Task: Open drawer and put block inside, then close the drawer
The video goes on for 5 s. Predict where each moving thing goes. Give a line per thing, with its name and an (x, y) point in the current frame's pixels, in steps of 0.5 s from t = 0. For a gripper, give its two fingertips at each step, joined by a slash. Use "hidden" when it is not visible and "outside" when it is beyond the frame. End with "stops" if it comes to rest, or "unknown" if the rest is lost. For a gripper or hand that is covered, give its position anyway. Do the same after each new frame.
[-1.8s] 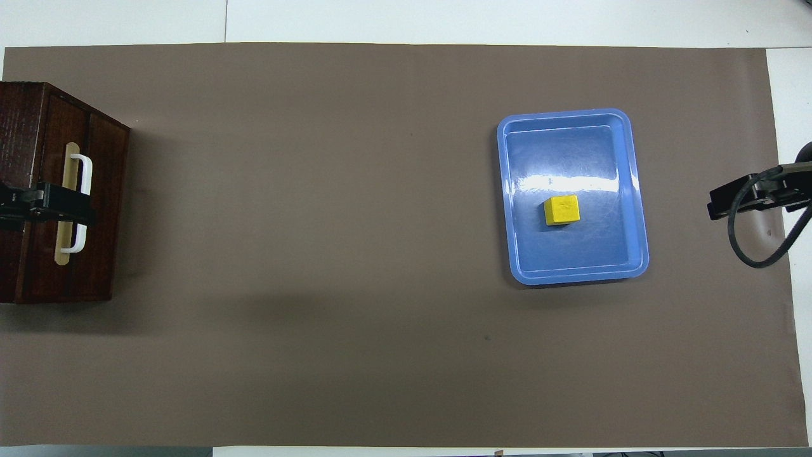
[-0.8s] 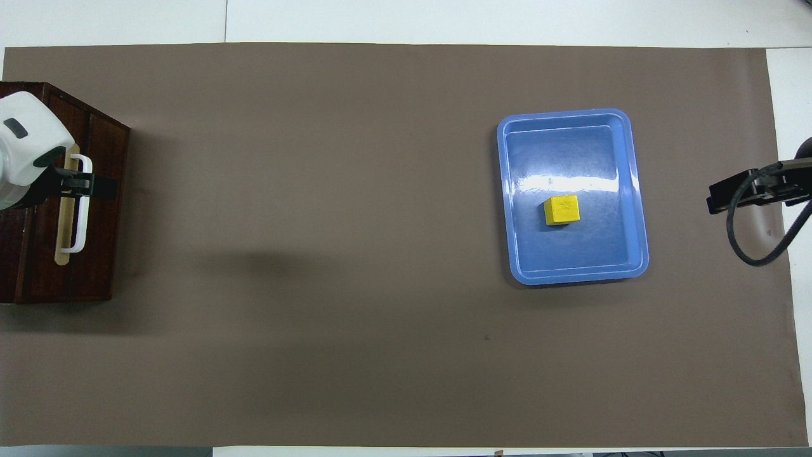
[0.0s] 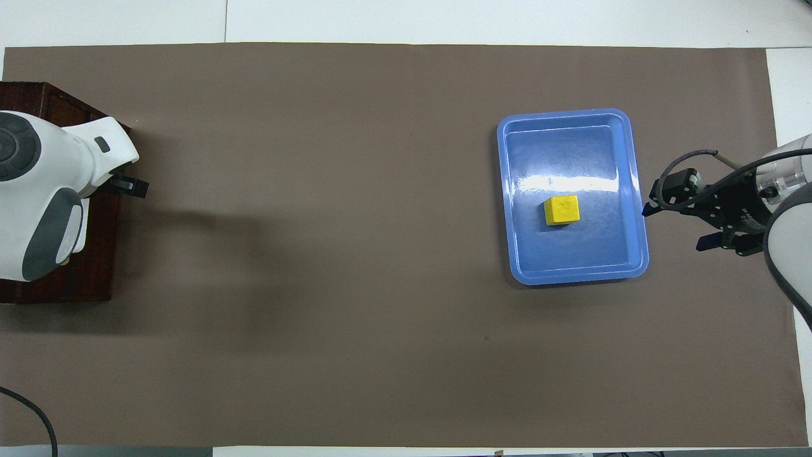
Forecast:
yellow block: (562, 209) (562, 209) (562, 209) (562, 209) (562, 209) (562, 209) (562, 209) (562, 209) (562, 209) (561, 207) (552, 196)
wooden drawer with white handle: (53, 201) (53, 201) (88, 197) (95, 197) (98, 197) (98, 197) hidden (98, 197) stops
robot's left gripper: (126, 191)/(68, 178) (145, 195)/(89, 182) (222, 193)/(170, 181) (219, 185)/(164, 177) (237, 169)/(177, 182) (267, 184)/(209, 221) (298, 177)/(267, 235) (330, 170)/(324, 228) (330, 165)/(330, 222) stops
robot's right gripper: (676, 243)/(639, 202) (625, 244)/(607, 198) (599, 234)/(585, 190) (589, 235)/(574, 192) (583, 230)/(569, 187) (583, 229)/(569, 187) (581, 229)/(568, 187) (581, 229)/(568, 187) (578, 228)/(567, 186) (569, 221)/(562, 191) (561, 213)/(555, 187)

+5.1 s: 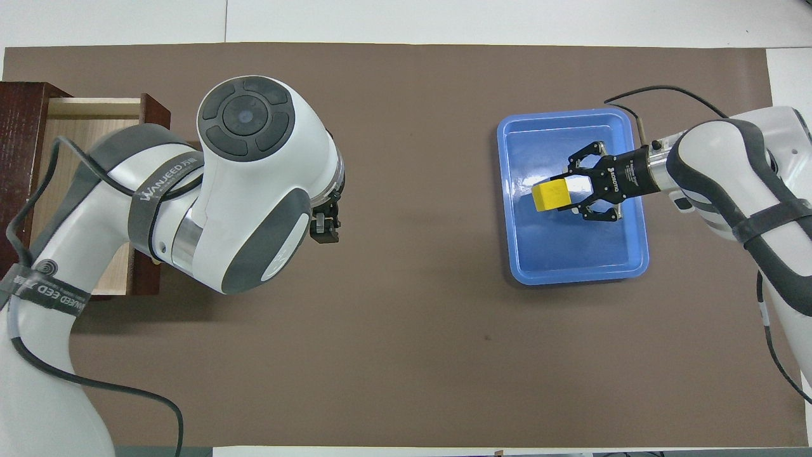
yellow block: (551, 194) (489, 193) (427, 191) (394, 191) (392, 192) (392, 192) (374, 199) (280, 174) (113, 186) (105, 205) (104, 207)
robot's left gripper: (327, 164)/(331, 220) (325, 162)/(330, 218) (350, 164)/(361, 217) (376, 166)/(387, 219) (379, 175)/(388, 217) (380, 179)/(386, 211) (364, 182)/(368, 214) (156, 146)/(154, 185) (84, 167)/(80, 201) (100, 190)/(96, 224) (108, 159)/(103, 215)
robot's right gripper: (559, 207)/(552, 181) (466, 194)/(460, 163) (408, 205)/(405, 174) (400, 208)/(398, 177) (400, 209)/(397, 177) (400, 209)/(397, 178) (417, 208)/(415, 155) (473, 199)/(462, 145) (589, 207)/(549, 168) (689, 197)/(632, 184) (766, 191)/(697, 199)

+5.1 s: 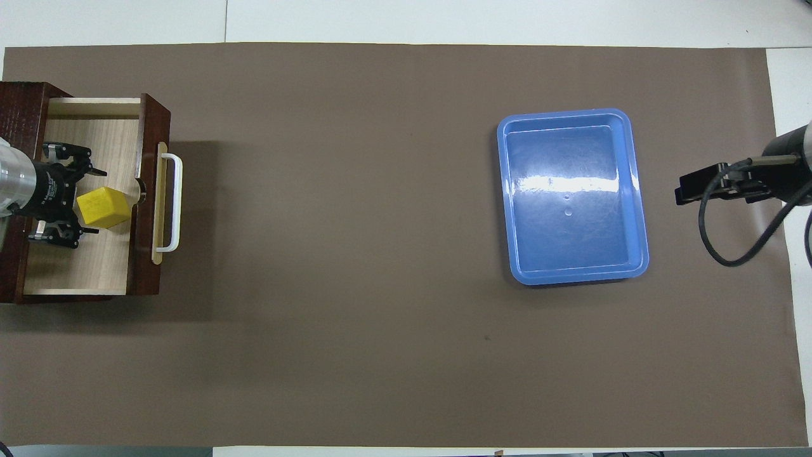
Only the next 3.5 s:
yellow block: (104, 207) (104, 209) (48, 209) hidden hidden hidden hidden hidden
wooden drawer with white handle: (98, 197) (98, 197) (72, 198) (53, 201) stops
robot's left gripper: (133, 158)/(126, 214) (158, 172)/(152, 223) (61, 169)/(53, 222) (77, 155)/(58, 210) (93, 184)/(32, 221) (128, 207)/(60, 221) (111, 222)/(39, 233) (98, 223)/(26, 231)

